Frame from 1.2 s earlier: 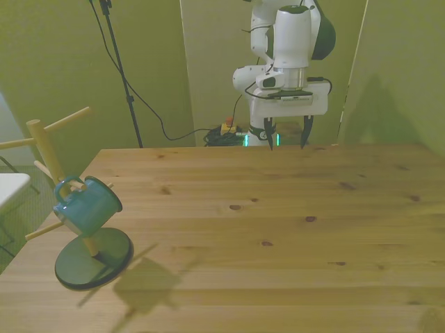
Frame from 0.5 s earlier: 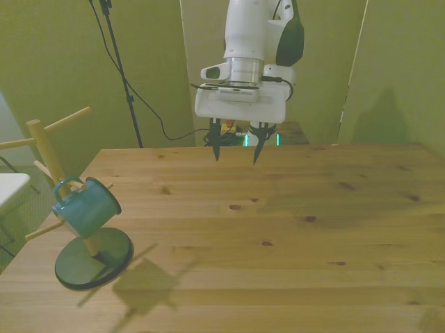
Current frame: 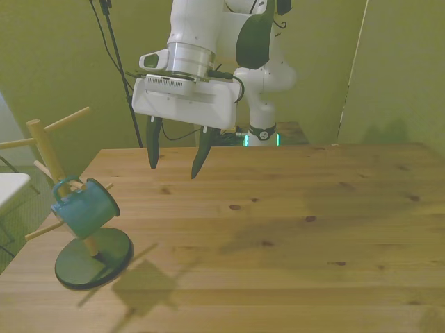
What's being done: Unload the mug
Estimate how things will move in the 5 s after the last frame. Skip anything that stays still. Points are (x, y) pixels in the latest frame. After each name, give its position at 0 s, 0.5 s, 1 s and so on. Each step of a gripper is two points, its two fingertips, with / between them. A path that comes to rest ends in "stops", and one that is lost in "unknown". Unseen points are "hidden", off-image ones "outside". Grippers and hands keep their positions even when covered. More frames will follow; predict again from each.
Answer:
blue enamel mug: (86, 207) (88, 206) (89, 206) (89, 205) (87, 205) (84, 207) (85, 204) (96, 192) (133, 200) (190, 189) (250, 156)
gripper: (156, 167)/(193, 176) (136, 185)/(169, 198) (103, 202)/(131, 220) (85, 213)/(109, 236) (87, 216)/(108, 235) (96, 218)/(108, 229) (106, 222)/(106, 222) (113, 202)/(113, 202) (140, 209)/(140, 209) (243, 222)/(243, 222) (268, 162)/(268, 162)

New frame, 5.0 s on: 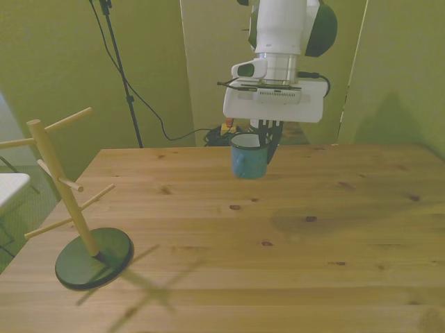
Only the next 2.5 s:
blue enamel mug: (250, 156) (259, 180) (261, 196) (259, 199) (258, 200) (251, 200)
gripper: (268, 162)/(268, 162) (278, 188)/(278, 188) (278, 198)/(278, 198) (275, 201)/(275, 201) (274, 201)/(274, 201) (256, 189)/(267, 190)

